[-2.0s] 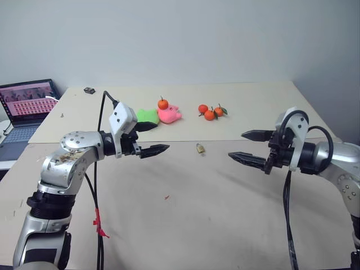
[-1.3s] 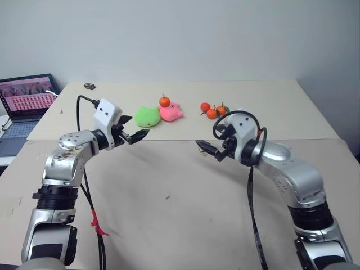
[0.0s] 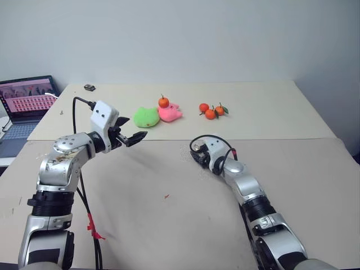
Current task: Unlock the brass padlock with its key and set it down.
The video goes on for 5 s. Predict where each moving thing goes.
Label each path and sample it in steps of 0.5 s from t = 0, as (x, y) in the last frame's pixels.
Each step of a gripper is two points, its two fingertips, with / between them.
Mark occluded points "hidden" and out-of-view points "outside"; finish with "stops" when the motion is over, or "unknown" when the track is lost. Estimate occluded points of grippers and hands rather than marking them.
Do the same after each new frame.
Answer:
brass padlock: (198, 148) (191, 150) (159, 177) (160, 177) (160, 177) (160, 177) (160, 177) (163, 174) (170, 164) (169, 175) (182, 170)
small silver key: hidden hidden hidden hidden (168, 178) (168, 178) (168, 178) (170, 173) (177, 163) (178, 174) (190, 170)
left gripper: (130, 119)/(147, 132) (128, 119)/(146, 132) (131, 118)/(148, 133) (143, 137)/(153, 155) (155, 155)/(159, 177) (165, 164)/(164, 186) (163, 171)/(161, 186) (163, 171)/(162, 178) (170, 161)/(170, 168) (169, 173)/(169, 180) (181, 168)/(181, 174)
right gripper: (199, 147)/(191, 152) (192, 148)/(187, 153) (160, 172)/(160, 180) (172, 164)/(169, 178) (184, 157)/(178, 176) (194, 154)/(187, 175) (197, 152)/(189, 173) (198, 149)/(190, 171) (204, 150)/(195, 172) (211, 148)/(204, 174) (200, 156)/(195, 183)

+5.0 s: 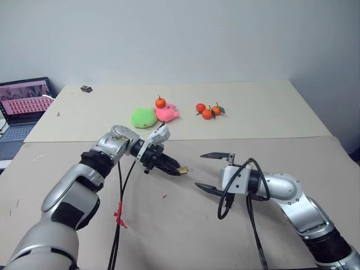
brass padlock: (182, 170) (181, 175) (181, 175) (181, 174) (186, 173) (185, 173) (186, 173) (186, 172) (186, 172) (187, 171) (189, 170)
small silver key: (190, 170) (190, 175) (190, 176) (190, 175) (195, 174) (193, 173) (195, 172) (195, 172) (195, 173) (196, 172) (198, 171)
left gripper: (181, 168)/(181, 174) (181, 172)/(180, 179) (181, 172)/(180, 180) (181, 171)/(180, 179) (185, 170)/(184, 177) (185, 169)/(183, 177) (186, 169)/(184, 177) (186, 169)/(184, 177) (186, 169)/(184, 177) (187, 168)/(186, 176) (189, 167)/(188, 175)
right gripper: (200, 156)/(195, 183) (197, 158)/(193, 177) (196, 160)/(192, 177) (196, 160)/(192, 177) (195, 164)/(192, 175) (194, 170)/(195, 173) (195, 169)/(193, 174) (193, 168)/(191, 177) (193, 172)/(193, 174) (192, 167)/(191, 175) (192, 163)/(189, 175)

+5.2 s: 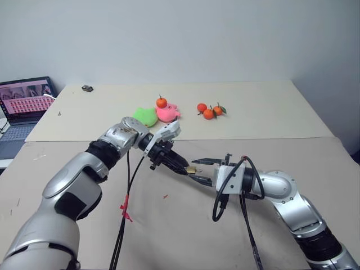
brass padlock: (190, 170) (191, 169) (191, 169) (190, 168) (190, 168) (190, 167) (190, 164) (191, 162) (193, 157) (199, 148) (195, 164)
small silver key: (199, 170) (200, 170) (200, 170) (200, 169) (200, 169) (201, 168) (201, 166) (202, 164) (205, 159) (210, 149) hidden
left gripper: (190, 167)/(188, 174) (190, 167)/(190, 174) (190, 167)/(189, 174) (190, 166)/(189, 173) (194, 162)/(190, 174) (187, 138)/(186, 150) (189, 144)/(188, 151) (193, 157)/(192, 159) (192, 159)/(191, 161) (189, 158)/(189, 164) (167, 151)/(167, 167)
right gripper: (191, 161)/(188, 175) (192, 162)/(189, 176) (193, 162)/(190, 175) (192, 165)/(191, 173) (191, 165)/(190, 171) (192, 164)/(191, 170) (193, 162)/(192, 168) (194, 160)/(193, 165) (197, 155)/(196, 160) (203, 145)/(201, 151) (198, 160)/(197, 166)

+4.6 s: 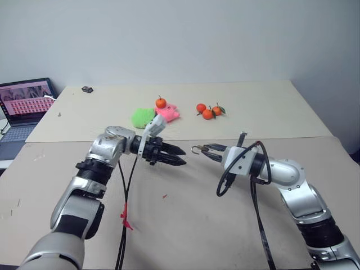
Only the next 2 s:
brass padlock: (199, 148) (193, 168) (196, 175) stops
small silver key: (210, 150) hidden (207, 175) stops
left gripper: (186, 154)/(187, 163) (162, 150)/(163, 168) (163, 149)/(164, 168) (166, 148)/(168, 168) (168, 147)/(171, 167)
right gripper: (203, 145)/(201, 151) (196, 164)/(196, 169) (200, 167)/(201, 176) (217, 161)/(216, 179) (228, 154)/(222, 177)

